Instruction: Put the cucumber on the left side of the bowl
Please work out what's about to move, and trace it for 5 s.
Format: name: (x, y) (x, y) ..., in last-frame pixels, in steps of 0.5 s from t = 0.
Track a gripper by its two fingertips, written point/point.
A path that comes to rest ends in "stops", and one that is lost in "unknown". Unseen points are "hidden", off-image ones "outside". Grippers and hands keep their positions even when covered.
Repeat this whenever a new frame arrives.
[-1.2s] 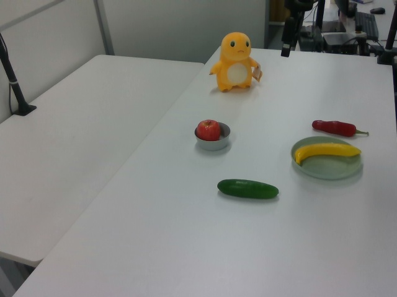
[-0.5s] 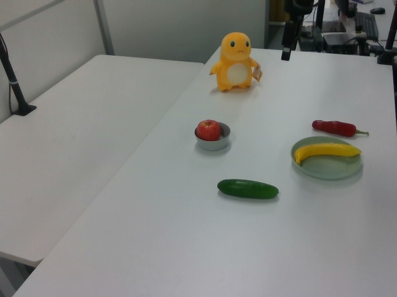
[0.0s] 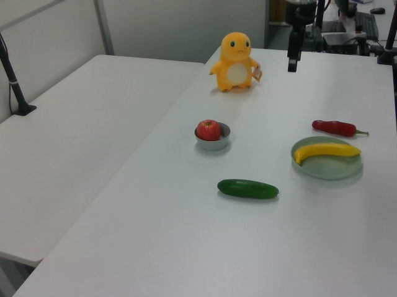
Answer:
green cucumber: (248, 189) (248, 189) (248, 189) (248, 189) (248, 189) (248, 188) (248, 186) (238, 170) (225, 154) (212, 145) (211, 152)
gripper: (296, 62)/(292, 72) (286, 92)/(285, 105) (276, 125)/(276, 140) (264, 152)/(263, 168) (257, 168)/(255, 186) (256, 176)/(253, 195) (255, 183)/(254, 194) (250, 178)/(249, 188) (231, 151)/(228, 159) (218, 146)/(215, 154) (218, 146)/(213, 156)

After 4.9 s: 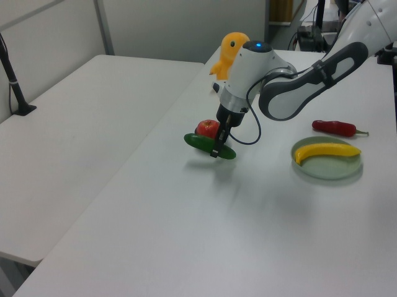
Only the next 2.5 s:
green cucumber: (210, 146) (213, 157) stops
gripper: (217, 147)/(214, 155) (218, 142)/(212, 155) (220, 118)/(210, 132) (263, 73)/(251, 84) (310, 42)/(297, 53) (306, 43)/(297, 53)

